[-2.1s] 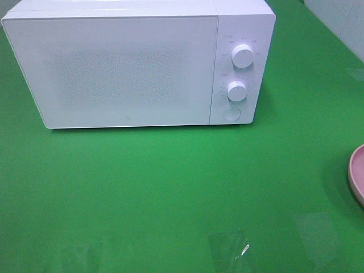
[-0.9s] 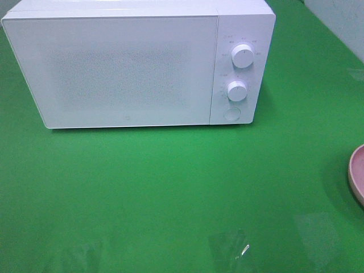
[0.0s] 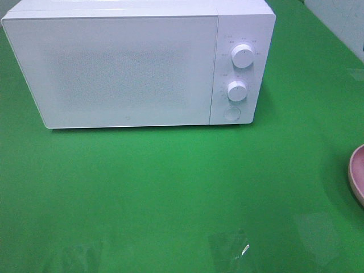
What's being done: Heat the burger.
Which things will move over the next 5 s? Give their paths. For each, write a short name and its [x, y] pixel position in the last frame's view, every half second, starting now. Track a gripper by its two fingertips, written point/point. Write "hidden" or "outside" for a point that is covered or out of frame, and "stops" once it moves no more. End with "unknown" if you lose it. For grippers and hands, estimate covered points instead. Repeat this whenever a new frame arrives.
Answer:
black robot gripper: outside [334, 44]/[338, 44] [310, 65]/[314, 65] [286, 86]/[289, 86] [248, 100]/[251, 100] [235, 100]/[238, 101] [238, 107]/[239, 110] [240, 116]/[240, 120] [245, 119]/[245, 122] [240, 118]/[240, 122] [231, 117]/[231, 120]

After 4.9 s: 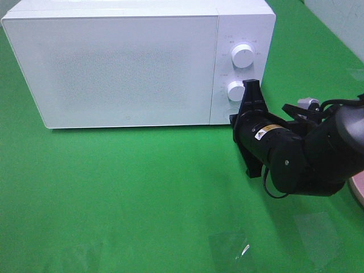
white microwave door: [118, 73] [118, 73] [118, 73] [118, 73] [118, 73] [113, 87] [88, 111] [74, 121] stops
black robot gripper: [232, 116]/[232, 119] [228, 121]/[228, 124] [232, 115]/[232, 118] [230, 111]/[230, 115] [230, 110]/[230, 113] [229, 110]/[229, 114] [229, 110]/[229, 114] [229, 110]/[229, 113] [228, 109]/[228, 112] [226, 115]/[227, 119] [242, 127]/[246, 130]

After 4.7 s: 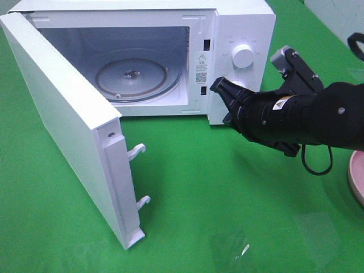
black robot gripper: [225, 118]/[227, 121] [253, 134]/[258, 136] [281, 150]/[289, 150] [310, 165]/[326, 163] [334, 181]/[362, 174] [333, 209]/[363, 196] [330, 208]/[362, 197] [336, 204]/[360, 196] [348, 203]/[358, 197] [356, 200]/[361, 196] [357, 195]/[362, 191]

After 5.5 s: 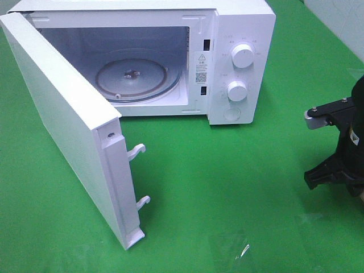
pink plate: hidden hidden hidden [363, 173] [359, 172] [354, 171] [329, 154] [305, 148] [280, 143] [248, 135] [229, 132]
burger with lettuce: hidden hidden hidden hidden hidden [347, 150] [320, 127] [290, 122] [259, 117] [224, 111] [202, 110]
black robot gripper: [356, 195]/[362, 191] [363, 184]/[363, 181] [360, 192]/[362, 187] [357, 199]/[361, 194] [345, 202]/[349, 196] [332, 204]/[336, 197] [321, 192]/[323, 185] [309, 188]/[311, 182] [297, 183]/[299, 176] [278, 172]/[279, 165] [266, 165]/[267, 159]

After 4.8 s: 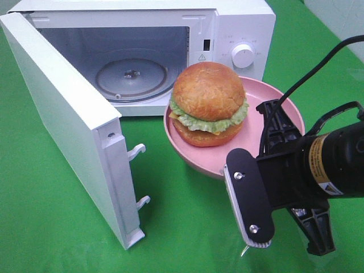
pink plate: [234, 127] [221, 139] [222, 133] [212, 133] [208, 129] [196, 124] [176, 121] [163, 113] [149, 103] [140, 93] [138, 85]
burger with lettuce: [208, 104] [194, 118] [196, 112] [188, 114] [185, 109] [175, 106] [155, 104] [140, 97] [126, 85] [119, 76] [116, 68]
black robot gripper: [267, 163]/[268, 156] [263, 169]/[264, 163] [266, 159]/[267, 152] [261, 158]/[262, 151] [259, 152]/[260, 146] [240, 147]/[241, 140] [214, 142]/[215, 135] [195, 134]/[196, 127] [177, 122]/[178, 116] [166, 111]/[167, 105] [161, 103]/[162, 97]

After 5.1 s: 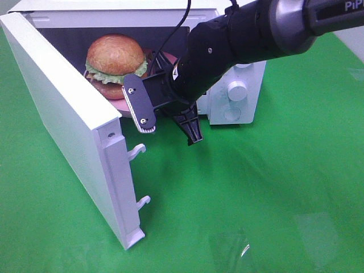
pink plate: [137, 83] [139, 77] [141, 72] [140, 72] [136, 72] [133, 72] stops
burger with lettuce: [116, 67] [120, 61] [123, 56] [123, 56] [121, 56] stops
black robot gripper: [160, 101]/[161, 96] [154, 95]/[155, 89] [151, 90]/[152, 85] [148, 90]/[149, 85] [144, 91]/[144, 85] [139, 93]/[139, 83] [140, 97]/[141, 76] [150, 103]/[151, 69] [173, 97]/[174, 60] [195, 91]/[197, 51] [227, 83]/[242, 41]

